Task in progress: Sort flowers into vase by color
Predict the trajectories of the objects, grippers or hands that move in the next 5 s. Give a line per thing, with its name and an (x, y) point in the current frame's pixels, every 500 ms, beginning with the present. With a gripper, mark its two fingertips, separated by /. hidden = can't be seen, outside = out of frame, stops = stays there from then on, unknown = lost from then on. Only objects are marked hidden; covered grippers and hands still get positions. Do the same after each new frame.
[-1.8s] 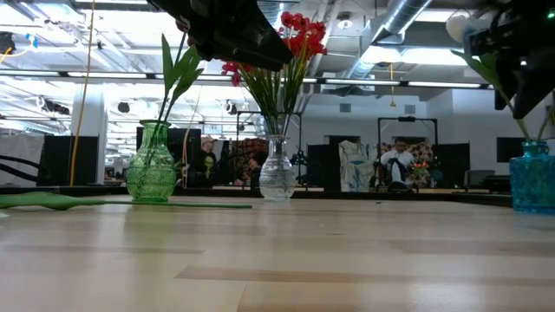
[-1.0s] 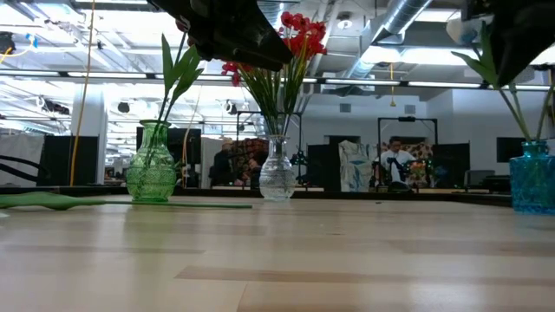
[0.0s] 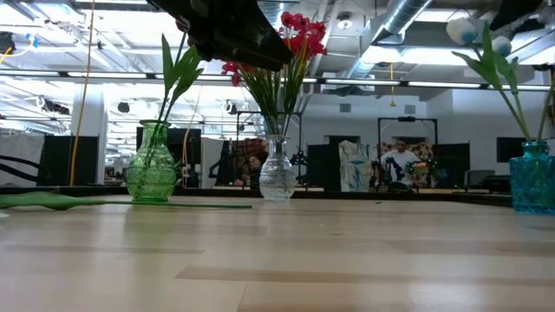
robot's right gripper: (505, 25)/(496, 43) outside outside outside outside outside outside outside outside/(535, 90) outside/(505, 91) (548, 50)/(488, 78)

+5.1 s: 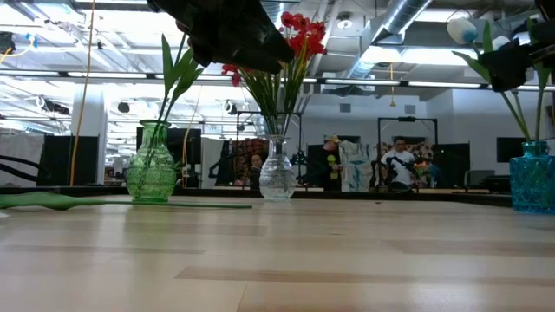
robot's left gripper: (280, 70)/(291, 60) (281, 71)/(292, 62) (281, 71)/(292, 62) (281, 72)/(290, 62) (206, 111)/(222, 92) (94, 162)/(125, 157) (56, 188)/(99, 185) (88, 185)/(125, 178) (75, 190)/(109, 184) (58, 195)/(92, 188) (47, 212)/(82, 204)
robot's right gripper: (540, 51)/(484, 77) (508, 66)/(466, 86) (496, 85)/(459, 101) (499, 87)/(458, 105) (500, 90)/(459, 107) stops

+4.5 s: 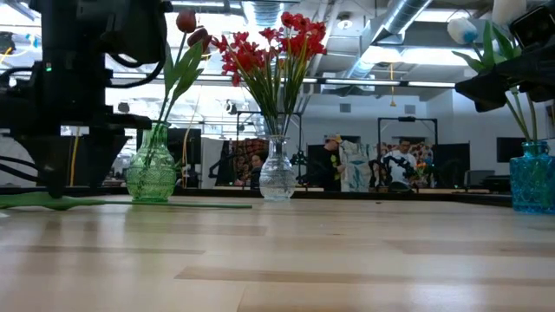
red tulip: (94, 203) (88, 203) (90, 204) (125, 201) (133, 164) (142, 127) (150, 89) (164, 54) (150, 42) (148, 47) (147, 52)
robot's left gripper: (58, 195)/(92, 188) (47, 212)/(82, 204) (55, 211)/(76, 207) (103, 206)/(103, 206) (147, 186)/(147, 186) (168, 150)/(168, 150) (143, 89)/(143, 89) (154, 36)/(154, 36) (158, 7)/(158, 7) outside (150, 6)/(150, 6)

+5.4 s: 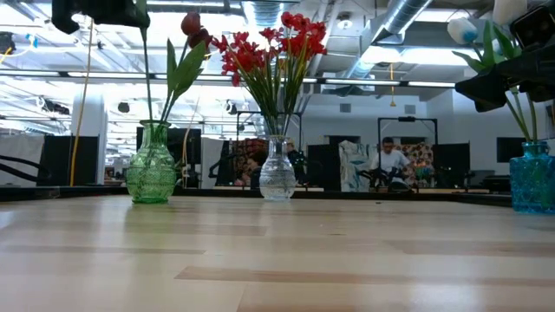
red tulip: (146, 56) (148, 71) (151, 85) (153, 91) stops
robot's left gripper: (149, 22)/(149, 22) (147, 26)/(154, 23) (143, 23)/(156, 18) outside (145, 5)/outside (174, 18)/(189, 11) (224, 32)/(241, 29) (287, 17)/(289, 16) (226, 9)/(226, 9) (172, 30)/(172, 30) (144, 42)/(144, 42)

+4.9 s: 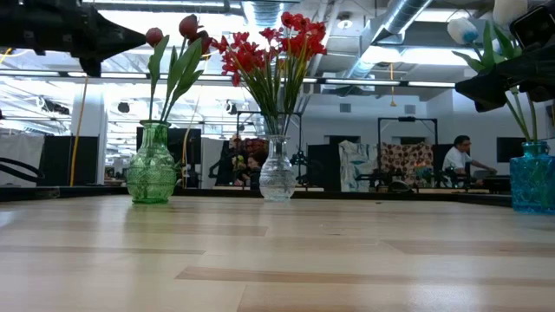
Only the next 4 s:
robot's left gripper: (148, 40)/(148, 40) (142, 55)/(142, 55) (138, 42)/(138, 42) (132, 46)/(132, 46) (134, 65)/(134, 65) stops

